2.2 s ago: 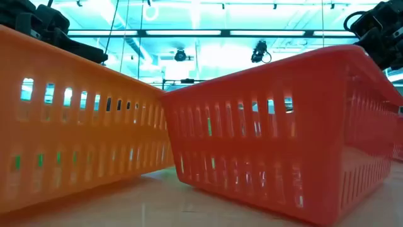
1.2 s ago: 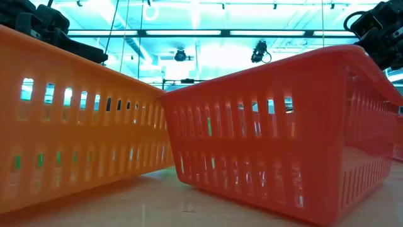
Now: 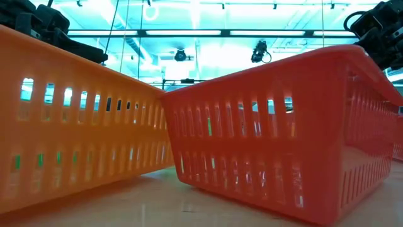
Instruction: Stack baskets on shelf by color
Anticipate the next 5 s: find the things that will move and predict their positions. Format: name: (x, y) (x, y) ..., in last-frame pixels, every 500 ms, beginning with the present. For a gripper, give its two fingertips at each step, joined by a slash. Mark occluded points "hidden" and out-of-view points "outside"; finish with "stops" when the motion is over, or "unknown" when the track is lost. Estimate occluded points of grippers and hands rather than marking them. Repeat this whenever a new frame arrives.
orange plastic basket: hidden hidden hidden hidden hidden hidden (79, 120) (109, 80) (132, 61) (138, 73) (143, 85)
robot's left gripper: (108, 58)/(103, 54) (108, 58)/(103, 54) (108, 45)/(103, 38) (105, 45)/(102, 35) (75, 100)/(72, 83) (68, 121)/(65, 114) (68, 131)/(67, 131) (112, 57)/(112, 57) (140, 53)/(140, 53) (143, 80)/(142, 80) (145, 84)/(144, 84)
robot's right gripper: (329, 57)/(328, 57) (329, 57)/(328, 57) (329, 55)/(328, 56) (327, 50)/(326, 50) (323, 40)/(322, 41) (327, 56)/(326, 57) stops

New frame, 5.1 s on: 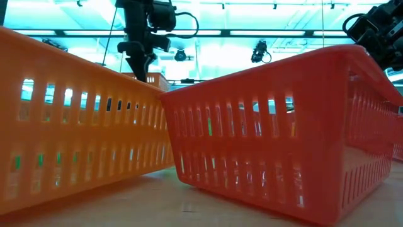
green plastic basket: (200, 133) (200, 133) (200, 133) (200, 133) (200, 133) (200, 133) (200, 133) (192, 98) (188, 73) (191, 72) (189, 75)
robot's left gripper: (143, 84)/(142, 84) (149, 71)/(148, 71) (171, 44)/(171, 41) (211, 51)/(211, 47) (187, 48)/(187, 44) (151, 43)/(149, 39) (135, 26)/(132, 20) (127, 15)/(124, 9) (126, 17)/(124, 10) (129, 9)/(128, 1) (130, 7)/outside
robot's right gripper: (328, 59)/(327, 60) (327, 57)/(326, 58) (321, 49)/(319, 51) (302, 40)/(298, 49) (257, 54)/(254, 61) (213, 94)/(212, 97) (204, 135)/(203, 135) (196, 104)/(196, 104) (191, 46)/(192, 46) (194, 58)/(194, 58) (187, 76)/(187, 76)

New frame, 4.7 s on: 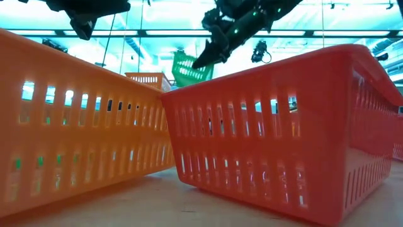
green plastic basket: (192, 71) (186, 78) (188, 81) (189, 82) (191, 83) stops
robot's right gripper: (192, 68)/(192, 68) (186, 75)/(186, 75) (187, 77)/(189, 77) (186, 73)/(188, 74) (192, 77)/(194, 77) (189, 73)/(191, 73) (189, 73)/(191, 73) (189, 73)/(190, 73) stops

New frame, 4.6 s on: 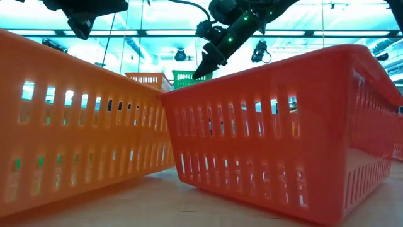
red plastic basket: (394, 137) (394, 137) (394, 137) (394, 137) (394, 137) (394, 137) (394, 137) (394, 137) (386, 86) (323, 60) (247, 41)
robot's left gripper: (127, 6)/outside (127, 6)/outside (127, 6)/outside outside (29, 27)/(8, 12) (80, 22)/(69, 13) outside outside outside outside outside
robot's right gripper: (192, 77)/(193, 77) (191, 75)/(192, 75) (187, 67)/(189, 67) (202, 25)/(202, 32) (282, 26)/(278, 38) outside outside outside outside (324, 36)/(324, 36) (256, 43)/(256, 43)

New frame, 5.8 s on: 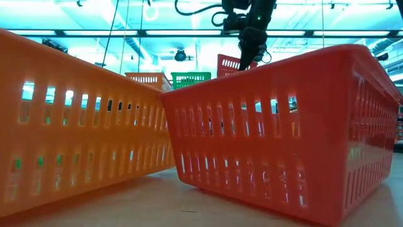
red plastic basket: (237, 71) (237, 81) (236, 84) (236, 86) (236, 86) (236, 86) (236, 86) (236, 86) (236, 86) (236, 86) hidden
orange plastic basket: (312, 135) (312, 135) (312, 135) (312, 135) (312, 135) (312, 135) (312, 135) (312, 135) (312, 135) (300, 114) (263, 83)
robot's right gripper: (240, 71)/(240, 72) (241, 82)/(241, 82) (241, 82)/(241, 83) (244, 62)/(244, 63) (264, 39)/(266, 43) (296, 74)/(297, 75) (316, 106)/(317, 108) (323, 127)/(324, 127) (326, 137)/(323, 136) (310, 115)/(310, 115) (238, 46)/(238, 46)

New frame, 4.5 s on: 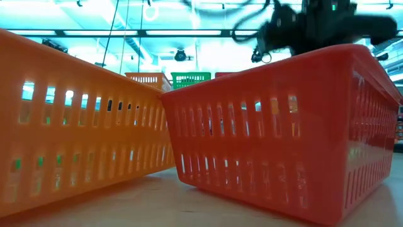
orange plastic basket: (300, 114) (263, 83) (225, 53) (201, 35) (201, 38) (194, 39) (176, 36) (158, 33) (151, 52) (155, 69) (153, 69)
robot's left gripper: outside outside outside outside (160, 31)/(148, 21) (157, 34)/(156, 34) (168, 17)/(168, 17) (153, 13)/(154, 13) (153, 40)/(153, 40) (160, 59)/(160, 59) (158, 58)/(159, 58)
robot's right gripper: (310, 115)/(310, 115) (238, 46)/(238, 46) (257, 28)/(255, 28) (255, 24)/(254, 24) (267, 14)/(265, 15) (257, 9)/(238, 13) outside/(247, 5) (274, 15)/(263, 26) (275, 22)/(264, 33) (278, 25)/(267, 35) (281, 27)/(269, 37)

